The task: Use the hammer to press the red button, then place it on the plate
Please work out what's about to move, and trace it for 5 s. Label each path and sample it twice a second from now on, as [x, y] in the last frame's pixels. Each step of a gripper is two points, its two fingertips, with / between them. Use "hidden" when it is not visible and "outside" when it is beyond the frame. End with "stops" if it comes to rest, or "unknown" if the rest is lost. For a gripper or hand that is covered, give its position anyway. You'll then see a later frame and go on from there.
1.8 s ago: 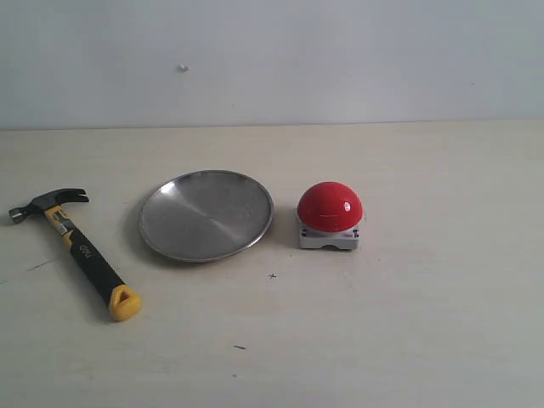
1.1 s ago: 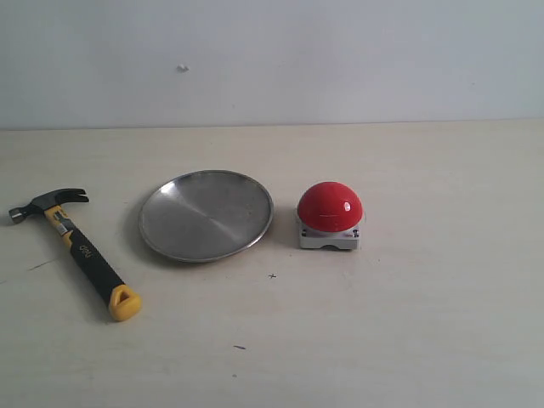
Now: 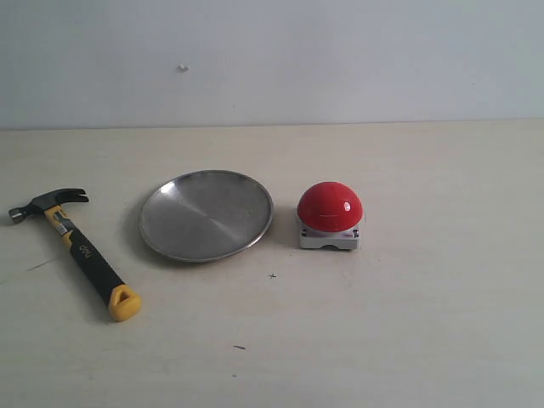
black and yellow claw hammer: [82, 250] [82, 250] [82, 250] [82, 250] [82, 250] [82, 250] [82, 251] [80, 253] [78, 255] [77, 229] [76, 200]
robot's left gripper: outside outside outside outside [42, 189]/[83, 172] [46, 221]/[85, 204] [54, 245]/[91, 226] [47, 244]/[84, 225] [57, 238]/[79, 227] [80, 207]/[100, 197] [75, 159]/[96, 150]

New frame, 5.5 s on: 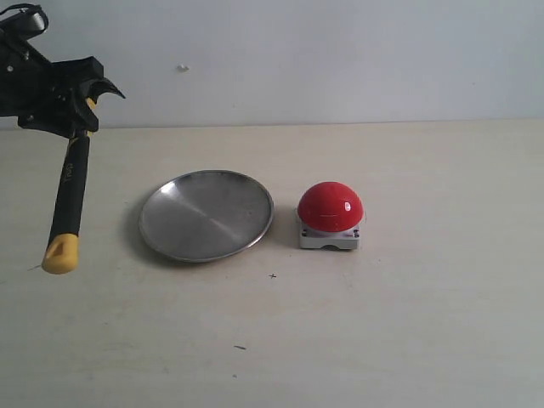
black and yellow claw hammer: [74, 172] [93, 168] [130, 168] [181, 170] [217, 173] [243, 173] [248, 165] [252, 161] [256, 166] [267, 171] [274, 158]
robot's left gripper: [78, 134]/[99, 126] [100, 124]/[120, 117] [119, 119]/[138, 112] [193, 124]/[213, 118] [247, 129]/[267, 123] [254, 121]/[274, 113] [254, 111]/[274, 102] [254, 106]/[274, 97] [234, 92]/[273, 74] [155, 61]/[156, 61] outside
robot's right gripper: outside outside [233, 153]/[254, 165] [181, 177]/[218, 189] [191, 176]/[230, 186] [206, 173]/[243, 186] [218, 168]/[238, 177] [221, 166]/[237, 174] [226, 174]/[241, 180] [247, 178]/[264, 182] [250, 162]/[267, 165]

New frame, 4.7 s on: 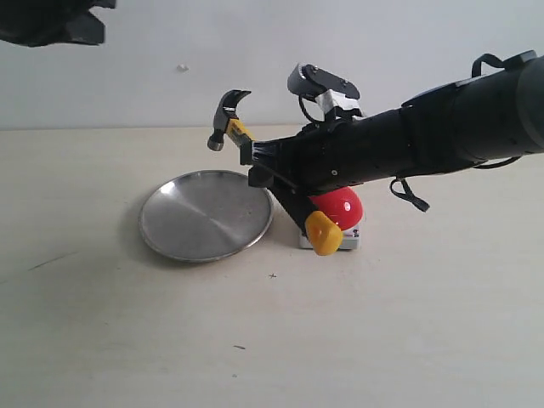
black and yellow claw hammer: [272, 172] [275, 150] [324, 166] [373, 182] [422, 198] [421, 203] [431, 141] [395, 220] [399, 152] [356, 139] [306, 113]
robot's left gripper: [97, 32]/[98, 32] outside outside outside outside stops
robot's right gripper: [248, 177]/[265, 180] [250, 155]/[267, 158] [278, 129]/[296, 128] [326, 58]/[349, 53] [389, 202]/[410, 196] [385, 197]/[407, 191] [394, 123]/[418, 118] [366, 239]/[386, 233] [376, 148]/[398, 144] [318, 155]/[338, 153] [247, 103]/[265, 103]

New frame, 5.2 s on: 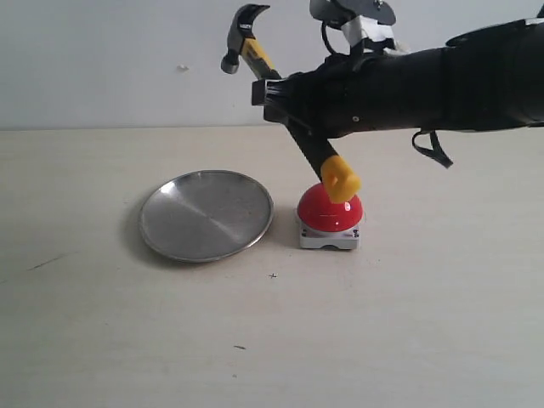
black and yellow claw hammer: [289, 105] [230, 156] [225, 190] [215, 205] [212, 214] [207, 215] stops
robot's right gripper: [262, 111]/[280, 114] [213, 165]/[232, 165] [219, 194]/[236, 198] [198, 201]/[215, 208] [199, 207]/[216, 213] [192, 203]/[219, 212] [196, 172]/[214, 177] [202, 221]/[203, 220] [199, 284]/[199, 284] [307, 207]/[307, 206] outside

